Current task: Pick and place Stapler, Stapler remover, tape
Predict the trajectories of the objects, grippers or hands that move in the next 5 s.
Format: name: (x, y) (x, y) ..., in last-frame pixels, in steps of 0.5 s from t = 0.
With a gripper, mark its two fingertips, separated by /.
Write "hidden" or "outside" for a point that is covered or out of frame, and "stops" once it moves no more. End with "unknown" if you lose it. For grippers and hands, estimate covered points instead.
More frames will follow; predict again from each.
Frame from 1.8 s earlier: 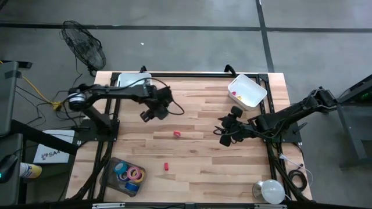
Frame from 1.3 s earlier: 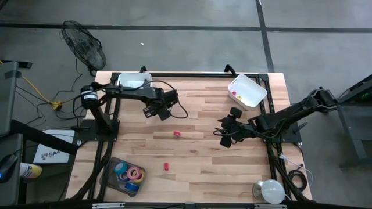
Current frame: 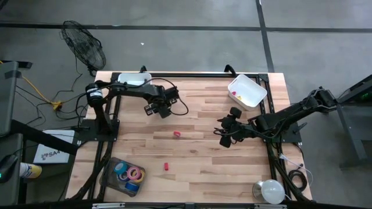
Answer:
robot's left gripper: (166, 107)/(161, 109) (166, 107)/(161, 110) (167, 108)/(162, 111) (167, 109)/(162, 112) (167, 110)/(162, 112) (166, 110)/(162, 112) (165, 111)/(162, 112) (176, 108)/(174, 110) (191, 107)/(190, 109) (194, 106)/(193, 108) (194, 106)/(193, 108)
robot's right gripper: (215, 128)/(217, 121) (215, 128)/(217, 121) (215, 128)/(217, 121) (215, 128)/(217, 121) (215, 128)/(217, 121) (215, 128)/(217, 121) (215, 128)/(217, 121) (208, 126)/(211, 119) (198, 120)/(201, 113) (194, 116)/(198, 110) (193, 114)/(197, 108)

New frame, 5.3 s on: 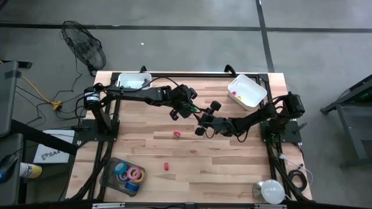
small green stapler: (194, 109) (194, 109) (194, 109) (194, 109) (194, 108) (202, 103) (213, 95) hidden hidden hidden hidden
robot's left gripper: (194, 106)/(193, 108) (194, 107)/(193, 108) (195, 106)/(194, 108) (196, 106)/(194, 108) (196, 105)/(193, 109) (186, 98)/(182, 103) (184, 99)/(180, 104) (185, 100)/(181, 105) (185, 100)/(181, 105) (177, 102)/(173, 107) (170, 116)/(164, 120)
robot's right gripper: (193, 113)/(196, 108) (193, 113)/(195, 110) (192, 114)/(195, 109) (194, 111)/(195, 109) (194, 111)/(195, 108) (199, 106)/(200, 104) (223, 93)/(225, 92) (238, 90)/(240, 90) (240, 92)/(243, 91) (239, 91)/(244, 90) (233, 94)/(239, 91)

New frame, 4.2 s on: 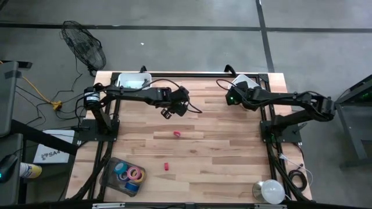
robot's left gripper: (183, 100)/(179, 105) (174, 107)/(169, 113) (168, 121)/(162, 125) (173, 125)/(167, 129) (175, 125)/(170, 129) (176, 127)/(170, 132) (179, 126)/(173, 134) (178, 128)/(172, 136) (179, 129)/(173, 136) (177, 131)/(174, 137) (177, 132)/(175, 135)
robot's right gripper: (239, 91)/(244, 90) (238, 90)/(244, 89) (230, 96)/(236, 93) (226, 101)/(231, 97) (223, 104)/(228, 100) stops

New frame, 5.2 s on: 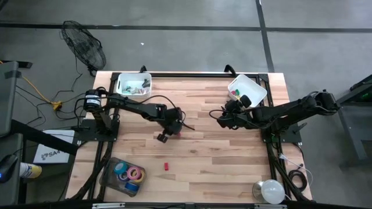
small pink stapler: (177, 134) hidden hidden hidden (197, 118) (198, 118) (198, 118) (201, 116) (208, 109) hidden hidden
robot's left gripper: (177, 132)/(176, 134) (183, 126)/(182, 128) (194, 115)/(193, 117) (195, 114)/(194, 116) (195, 115)/(194, 117) (196, 115)/(195, 117) (197, 116)/(196, 118) (196, 114)/(194, 118) (182, 111)/(179, 116) (181, 112)/(178, 116) (178, 112)/(175, 117)
robot's right gripper: (222, 106)/(227, 102) (214, 112)/(218, 106) (204, 122)/(206, 116) (197, 123)/(199, 117) (196, 120)/(198, 114) (196, 121)/(198, 115) (197, 118)/(197, 116) (197, 118)/(198, 116) (210, 105)/(212, 103) (233, 94)/(235, 93) (241, 94)/(243, 93)

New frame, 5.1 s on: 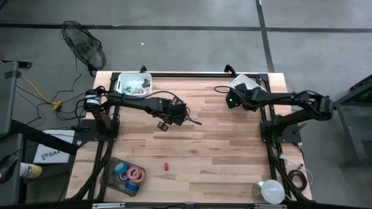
robot's left gripper: (177, 113)/(174, 117) (171, 120)/(168, 124) (164, 139)/(160, 142) (167, 152)/(162, 153) (169, 162)/(164, 162) (171, 162)/(165, 162) (171, 164)/(162, 165) (170, 164)/(162, 166) (168, 166)/(164, 166) (171, 159)/(168, 160) (187, 133)/(185, 134)
robot's right gripper: (241, 94)/(243, 93) (240, 95)/(245, 93) (239, 95)/(245, 93) (239, 96)/(244, 94) (238, 97)/(243, 95) (236, 98)/(242, 96) (236, 98)/(241, 96) (236, 98)/(241, 96) (234, 99)/(239, 97) (226, 104)/(230, 100) (217, 115)/(221, 110)

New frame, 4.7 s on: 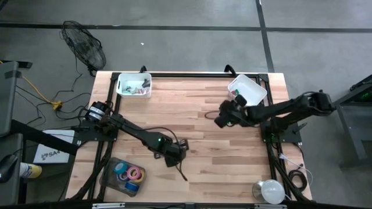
small red stapler: hidden hidden hidden hidden (199, 122) (199, 122) (199, 122) (201, 120) (204, 115) hidden hidden
robot's left gripper: (178, 150)/(175, 151) (189, 126)/(187, 127) (195, 119)/(194, 121) (197, 119)/(196, 121) (198, 119)/(196, 122) (198, 119)/(196, 121) (198, 119)/(196, 121) (198, 119)/(195, 124) (189, 109)/(184, 116) (175, 106)/(171, 113) (174, 106)/(170, 113)
robot's right gripper: (220, 107)/(224, 103) (215, 120)/(219, 115) (203, 127)/(205, 122) (197, 125)/(200, 120) (197, 124)/(199, 121) (197, 124)/(198, 122) (197, 124)/(198, 122) (197, 124)/(198, 122) (202, 119)/(203, 117) (215, 102)/(217, 101) (230, 89)/(232, 88)

